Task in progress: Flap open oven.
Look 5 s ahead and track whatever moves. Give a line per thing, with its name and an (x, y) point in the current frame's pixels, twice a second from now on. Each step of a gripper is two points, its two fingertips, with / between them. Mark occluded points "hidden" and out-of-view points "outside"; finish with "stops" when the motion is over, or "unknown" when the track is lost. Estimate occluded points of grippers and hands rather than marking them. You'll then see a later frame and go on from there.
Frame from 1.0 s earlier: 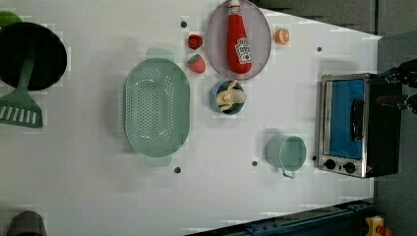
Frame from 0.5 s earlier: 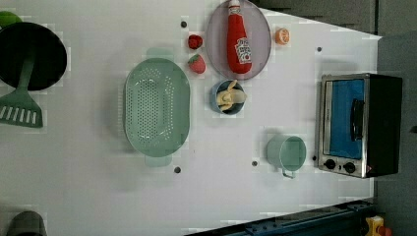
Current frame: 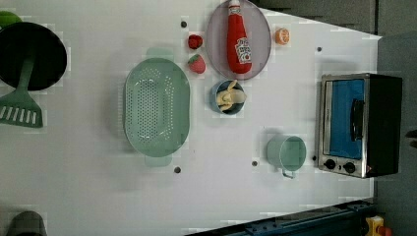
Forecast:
blue oven door with black handle: (347, 119) (347, 119) (347, 119) (347, 119) (347, 119) (347, 119) (347, 119) (340, 119) (324, 118) (316, 118) (311, 117)
black robot gripper: (405, 135)/(410, 143) (393, 137)/(397, 141) (386, 127)/(387, 130) (371, 124)/(372, 127) (358, 123)/(360, 126) (358, 121)/(359, 124) (356, 121)/(357, 123) (343, 118)/(345, 120) (312, 117)/(313, 119) (300, 116)/(301, 119) (299, 109)/(301, 112)

